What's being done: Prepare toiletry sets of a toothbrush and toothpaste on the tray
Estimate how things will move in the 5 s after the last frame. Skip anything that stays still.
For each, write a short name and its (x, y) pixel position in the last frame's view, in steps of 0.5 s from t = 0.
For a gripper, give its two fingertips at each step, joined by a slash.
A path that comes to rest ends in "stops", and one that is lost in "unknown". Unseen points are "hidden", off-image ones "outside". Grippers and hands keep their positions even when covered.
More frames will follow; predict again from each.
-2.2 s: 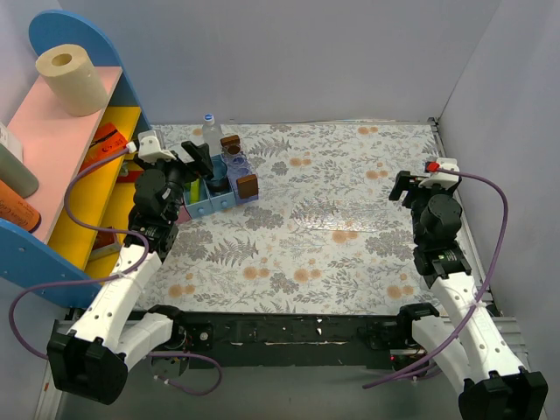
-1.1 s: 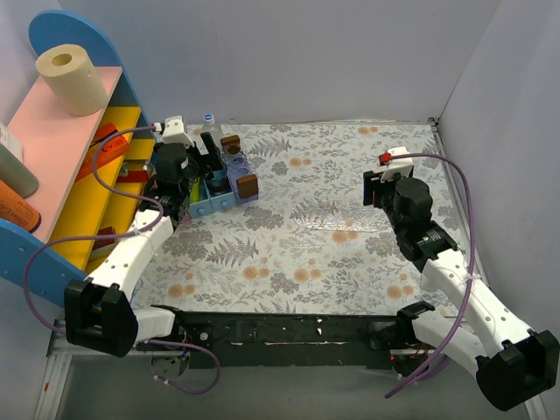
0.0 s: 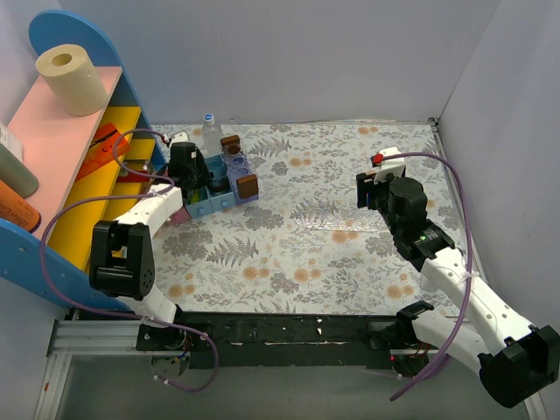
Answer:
dark translucent cup: (217, 176) (217, 176) (217, 176) (217, 177) (217, 176) (214, 172) (208, 165) (207, 161) (236, 164) (267, 166) (276, 168)
robot's left gripper: (196, 179)/(205, 175) (199, 177)/(205, 175) (202, 176)/(204, 175) (202, 175)/(204, 175) (201, 176)/(203, 175) (197, 169)/(199, 169) (190, 162)/(192, 161) (191, 157)/(193, 156) (238, 133)/(240, 133) (261, 156)/(262, 156) (262, 160)/(264, 160)
robot's right gripper: (358, 183)/(380, 177) (356, 183)/(378, 177) (354, 185)/(376, 178) (352, 186)/(373, 179) (351, 187)/(372, 180) (349, 188)/(371, 181) (347, 183)/(369, 176) (335, 174)/(357, 166) (336, 163)/(360, 157) (301, 149)/(323, 144) (287, 167)/(306, 162)

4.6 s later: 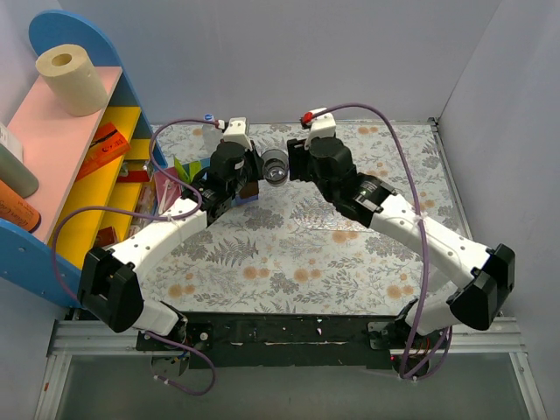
dark translucent cup: (275, 167) (276, 168) (280, 169) (284, 172) (284, 175) (296, 182) (316, 186) (321, 194) (317, 197) (312, 200) (307, 204)
robot's left gripper: (261, 159)/(263, 159) (263, 160)/(265, 160) (267, 162)/(269, 162) (270, 165)/(272, 165) (272, 167)/(273, 167) (269, 169)/(279, 170) (264, 155)/(293, 157) (288, 169)/(311, 180) (295, 188)/(311, 194) (302, 198)/(305, 199) (296, 200)/(297, 200)
robot's right gripper: (291, 157)/(312, 152) (286, 167)/(304, 162) (285, 165)/(300, 162) (289, 162)/(299, 160) (295, 165)/(299, 164) (300, 169)/(300, 169) (329, 174)/(329, 174) (328, 182)/(328, 182) (321, 182)/(321, 182) (315, 189)/(315, 189) (310, 189)/(319, 182)

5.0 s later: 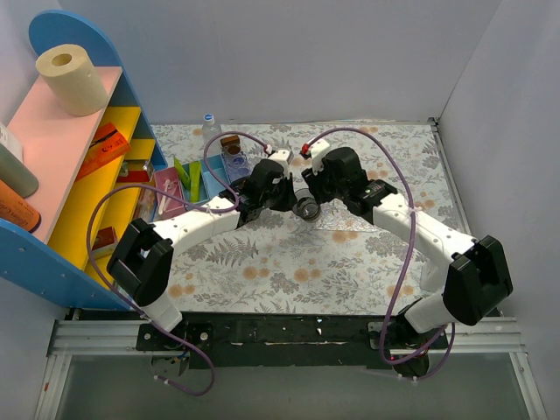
dark translucent cup: (307, 205) (305, 207) (302, 209) (302, 210) (320, 204) (355, 198) (373, 200) (374, 203) stops
robot's left gripper: (296, 200)/(297, 200) (292, 205)/(293, 205) (290, 205)/(291, 205) (290, 206)/(291, 206) (278, 193)/(305, 195) (279, 180)/(307, 185) (277, 175)/(305, 183) stops
robot's right gripper: (311, 189)/(320, 181) (307, 196)/(320, 188) (308, 200)/(317, 195) (311, 206)/(313, 206) (320, 206)/(320, 206) (374, 190)/(374, 190) (386, 194)/(386, 194) stops

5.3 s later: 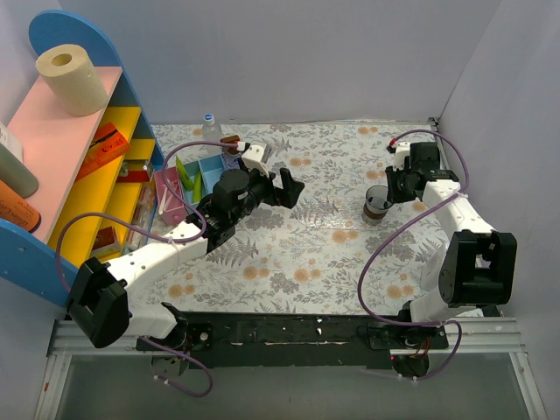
robot's left gripper: (276, 174)/(304, 183) (277, 175)/(305, 184) (277, 175)/(305, 184) (277, 176)/(305, 185) (275, 178)/(303, 186) (257, 170)/(286, 173) (225, 160)/(247, 152) (225, 172)/(241, 160) (227, 179)/(241, 168) (234, 179)/(241, 173) (236, 175)/(239, 172)
robot's right gripper: (388, 198)/(392, 197) (384, 198)/(396, 195) (383, 195)/(401, 192) (397, 181)/(416, 179) (387, 165)/(406, 161) (354, 169)/(373, 161) (357, 166)/(377, 160) stops

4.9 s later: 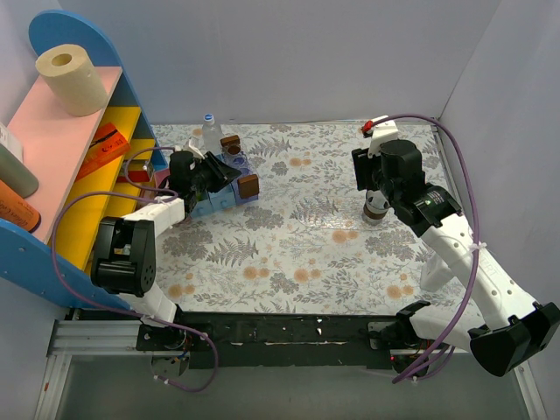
clear holder with brown wooden ends: (239, 168) (240, 168) (243, 169) (250, 170) (263, 173) (286, 183) (293, 190) (298, 193) stops
robot's left gripper: (236, 175)/(239, 172) (237, 175)/(239, 172) (239, 173)/(241, 172) (244, 175)/(245, 174) (256, 180)/(257, 180) (279, 189)/(279, 189) (282, 195)/(283, 195) (286, 198)/(287, 197) stops
robot's right gripper: (358, 169)/(378, 163) (358, 169)/(378, 163) (358, 169)/(378, 163) (357, 170)/(377, 164) (339, 173)/(356, 164) (303, 189)/(314, 178) (298, 192)/(305, 184) (299, 190)/(306, 184) (298, 191)/(304, 185) (302, 190)/(303, 190) (306, 193)/(307, 192)

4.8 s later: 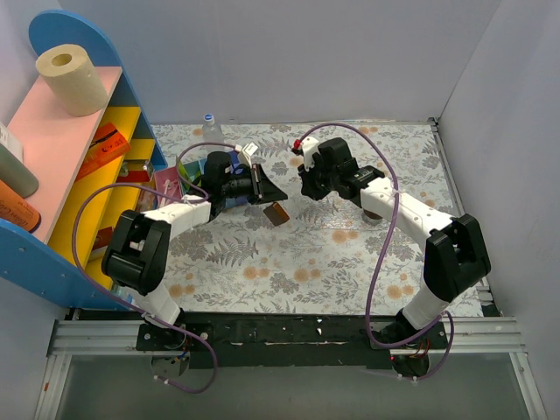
clear holder with brown wooden ends: (298, 193) (305, 198) (312, 201) (320, 203) (325, 205) (328, 207) (330, 208) stops
robot's left gripper: (287, 197)/(288, 197) (282, 194)/(291, 192) (266, 174)/(284, 174) stops
robot's right gripper: (303, 191)/(304, 190) (311, 196)/(312, 196) (318, 199)/(320, 199) (326, 199)/(327, 199) (332, 201)/(333, 201) (335, 203)/(336, 203) (337, 205)/(338, 205) stops

